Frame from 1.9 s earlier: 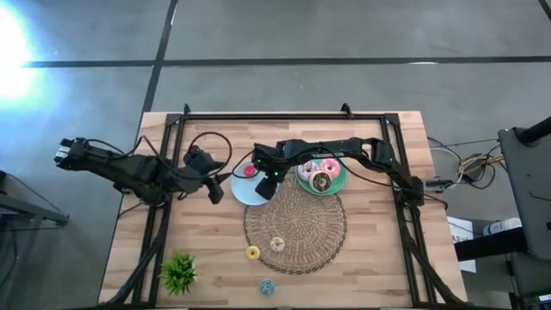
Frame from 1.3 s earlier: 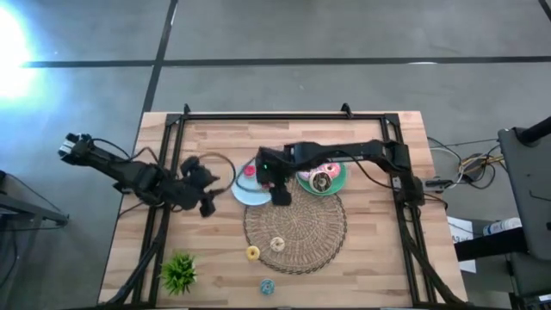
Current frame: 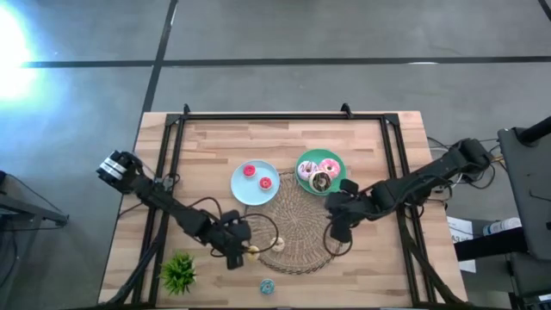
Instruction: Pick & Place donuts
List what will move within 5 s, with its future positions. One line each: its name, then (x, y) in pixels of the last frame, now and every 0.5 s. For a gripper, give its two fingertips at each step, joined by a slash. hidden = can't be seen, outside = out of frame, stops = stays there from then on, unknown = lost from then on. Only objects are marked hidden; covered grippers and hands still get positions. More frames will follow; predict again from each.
small yellow donut: (252, 252) (252, 253) (253, 253) (253, 252) (246, 208) (242, 185) stops
robot's left gripper: (250, 241)/(251, 250) (253, 243)/(254, 251) (252, 247)/(252, 255) (257, 248)/(257, 253) (246, 213)/(246, 213) (242, 179)/(243, 179) (241, 169)/(245, 176) (238, 209)/(239, 218) (232, 219)/(233, 228) stops
robot's right gripper: (327, 217)/(329, 207) (327, 214)/(329, 205) (327, 212)/(329, 203) (327, 212)/(330, 203) (327, 211)/(330, 202) (326, 209)/(330, 201) (326, 211)/(329, 202) (307, 238)/(303, 229) (279, 254)/(275, 246) (277, 254)/(276, 246) (274, 245)/(274, 244)

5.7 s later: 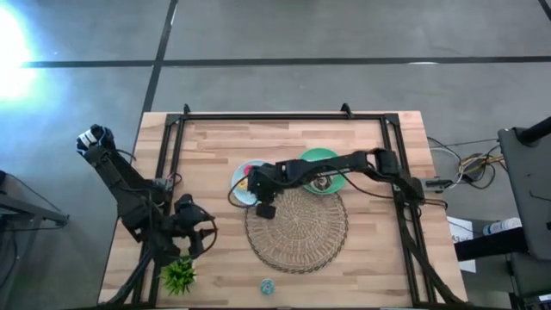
small blue donut: (267, 286) (267, 286) (267, 286) (267, 286) (267, 287) (266, 284) (264, 274) hidden hidden hidden hidden
robot's right gripper: (257, 198)/(257, 197) (258, 196)/(259, 188) (267, 227)/(265, 216) (268, 277)/(267, 266) (268, 286)/(266, 274) (266, 286)/(264, 279) (257, 230)/(257, 230) (260, 168)/(260, 168) (265, 169)/(269, 164) (264, 176)/(269, 167) (274, 183)/(278, 173)

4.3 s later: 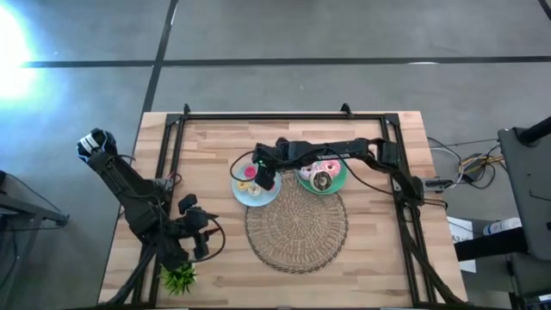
robot's left gripper: (218, 219)/(221, 228) (219, 218)/(221, 227) (244, 212)/(245, 221) (255, 163)/(258, 167) (259, 167)/(260, 171) (242, 170)/(241, 174) (228, 173)/(226, 178) (229, 173)/(229, 178) (218, 173)/(217, 178) (216, 169)/(217, 176) (216, 167)/(217, 174)
robot's right gripper: (264, 168)/(269, 160) (264, 175)/(268, 166) (304, 187)/(309, 179) (341, 163)/(346, 158) (354, 167)/(355, 161) (351, 170)/(351, 164) (355, 177)/(352, 170) stops

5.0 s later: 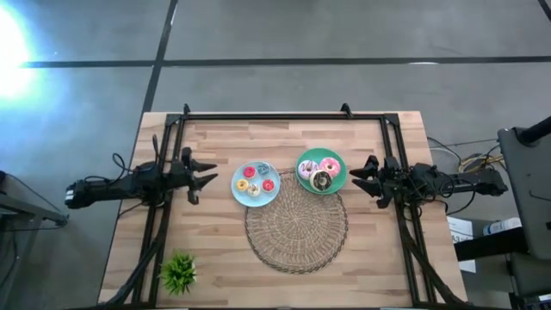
robot's right gripper: (352, 180)/(350, 173) (352, 180)/(350, 173) (351, 181)/(349, 173) (358, 199)/(354, 189) (355, 204)/(351, 194) stops

